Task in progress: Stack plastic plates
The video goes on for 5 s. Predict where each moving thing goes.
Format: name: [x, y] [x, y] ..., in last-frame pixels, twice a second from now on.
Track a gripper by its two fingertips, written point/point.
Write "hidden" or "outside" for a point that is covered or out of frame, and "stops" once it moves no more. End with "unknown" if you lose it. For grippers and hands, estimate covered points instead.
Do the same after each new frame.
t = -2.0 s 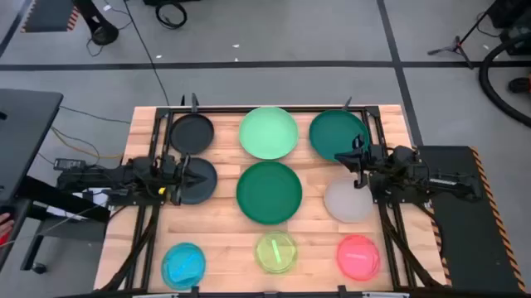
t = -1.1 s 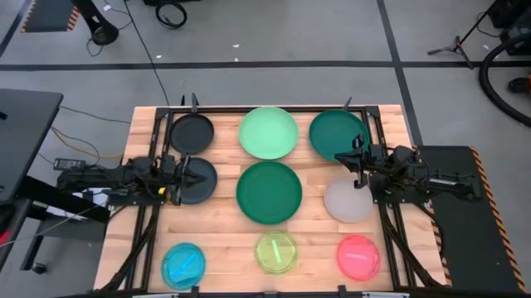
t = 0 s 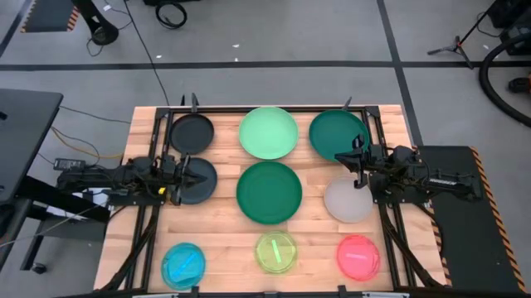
robot's left gripper: [207, 179]/[207, 180] [207, 179]/[207, 180] [207, 179]/[207, 180] [207, 179]/[207, 180] [203, 175]/[202, 175] [202, 183]/[202, 184] [239, 198]/[239, 199] [245, 213]/[245, 213] [231, 223]/[231, 224] [233, 211]/[233, 212] [234, 208]/[234, 209]
robot's right gripper: [335, 156]/[334, 155] [335, 156]/[334, 155] [335, 156]/[335, 155] [335, 156]/[335, 155] [335, 156]/[335, 155] [349, 144]/[349, 143] [329, 180]/[328, 179] [300, 239]/[298, 235] [293, 232]/[290, 221] [291, 220]/[287, 210] [290, 218]/[289, 216]

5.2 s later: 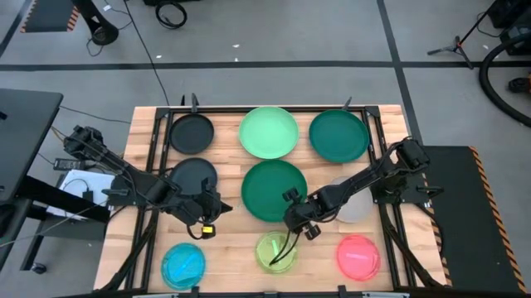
large green plate: [274, 190] [267, 151] [268, 141] [269, 132] [275, 130] [282, 129] [335, 124] [344, 127] [341, 131] stops
robot's left gripper: [232, 210]/[232, 211] [230, 211]/[230, 212] [223, 210]/[223, 211] [221, 209]/[221, 210] [221, 210]/[221, 210] [220, 212]/[220, 213] [218, 232]/[218, 233] [220, 232]/[219, 233] [218, 214]/[217, 220] [213, 202]/[214, 210] [203, 195]/[206, 201]
robot's right gripper: [292, 220]/[292, 220] [281, 180]/[281, 180] [275, 158]/[275, 156] [270, 162]/[270, 157] [274, 164]/[274, 157] [286, 157]/[286, 155] [328, 146]/[328, 145] [327, 153]/[328, 151] [318, 161]/[323, 152] [294, 192]/[296, 181] [295, 193]/[297, 182]

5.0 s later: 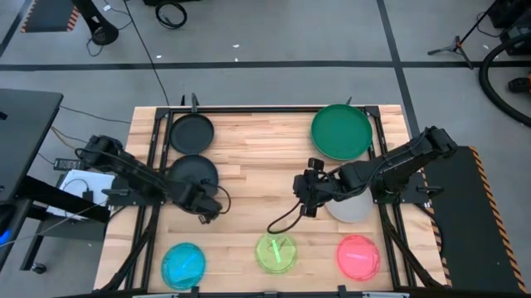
dark slate gray plate: [193, 177] [199, 185] [199, 185] [199, 185] [197, 166] [195, 147] [193, 127] [191, 130] stops
robot's left gripper: [203, 195]/[206, 201] [207, 197]/[210, 204] [215, 200]/[219, 207] [213, 198]/[216, 205] [211, 198]/[211, 199] [209, 174]/[209, 175] [207, 142]/[207, 142] [202, 143]/[203, 144] [205, 145]/[208, 149] stops

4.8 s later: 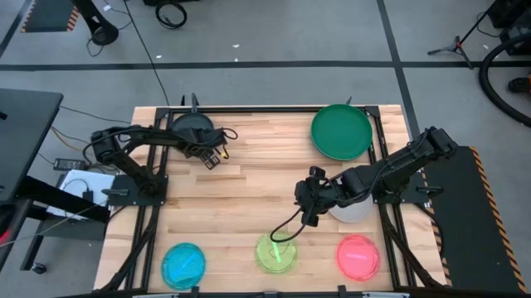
dark slate gray plate: [192, 132] [192, 132] [229, 154] [250, 182] [258, 191] [265, 195] [265, 192] [278, 179] [333, 140] [343, 132] [344, 127]
robot's left gripper: [201, 145]/[205, 150] [202, 145]/[203, 147] [229, 171]/[229, 173] [242, 205]/[241, 207] [245, 215]/[244, 217] [254, 218]/[253, 220] [254, 213]/[253, 218] [227, 194]/[226, 209] [224, 203]/[222, 218] stops
robot's right gripper: [296, 203]/[298, 192] [296, 202]/[297, 191] [291, 217]/[287, 207] [281, 215]/[275, 207] [271, 208]/[266, 201] [272, 201]/[267, 195] [271, 199]/[269, 197] [280, 185]/[279, 182] [335, 148]/[336, 145] [341, 137]/[343, 134] [344, 132]/[346, 126]

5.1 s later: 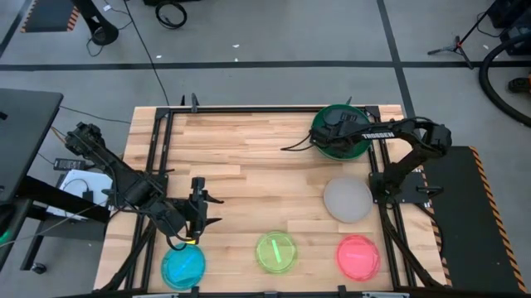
light gray plate: [348, 199] [348, 199] [348, 199] [348, 199] [348, 199] [348, 199] [348, 199] [348, 199] [346, 196] [340, 189] [340, 160]
robot's left gripper: [223, 203]/[222, 218] [223, 203]/[222, 218] [226, 204]/[224, 219] [226, 204]/[224, 219] [220, 217]/[217, 233] [215, 223]/[212, 239] [220, 216]/[218, 232] [230, 207]/[228, 223] [226, 216]/[223, 232] [225, 220]/[221, 236] [226, 196]/[228, 210]
robot's right gripper: [343, 132]/[345, 126] [341, 138]/[344, 129] [334, 144]/[341, 130] [342, 123]/[355, 121] [340, 115]/[348, 117] [340, 116]/[346, 117] [324, 135]/[330, 132] [326, 200]/[332, 196] [327, 208]/[332, 204] [327, 207]/[327, 207] [337, 184]/[338, 184]

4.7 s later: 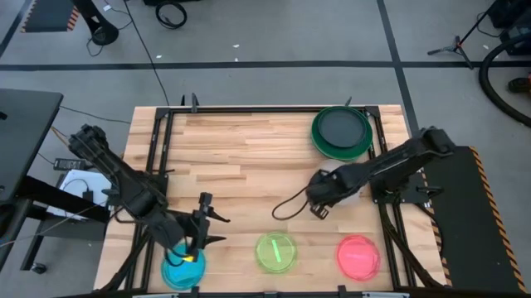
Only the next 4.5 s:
light gray plate: [339, 182] [341, 146] [342, 123] [346, 122] [344, 125] stops
robot's left gripper: [230, 222]/[227, 237] [223, 181]/[227, 194] [230, 178]/[234, 190] [236, 171]/[240, 183] [237, 164]/[242, 175] [237, 165]/[242, 177] [236, 164]/[241, 176] [234, 171]/[239, 182] [237, 212]/[236, 224] [217, 261]/[210, 275]
robot's right gripper: [325, 199]/[326, 198] [335, 171]/[335, 171] [336, 147]/[336, 147] [340, 142]/[340, 141] [336, 144]/[337, 143] [333, 145]/[335, 141] [330, 153]/[331, 147] [329, 160]/[332, 155] [325, 221]/[326, 220] [304, 273]/[305, 273]

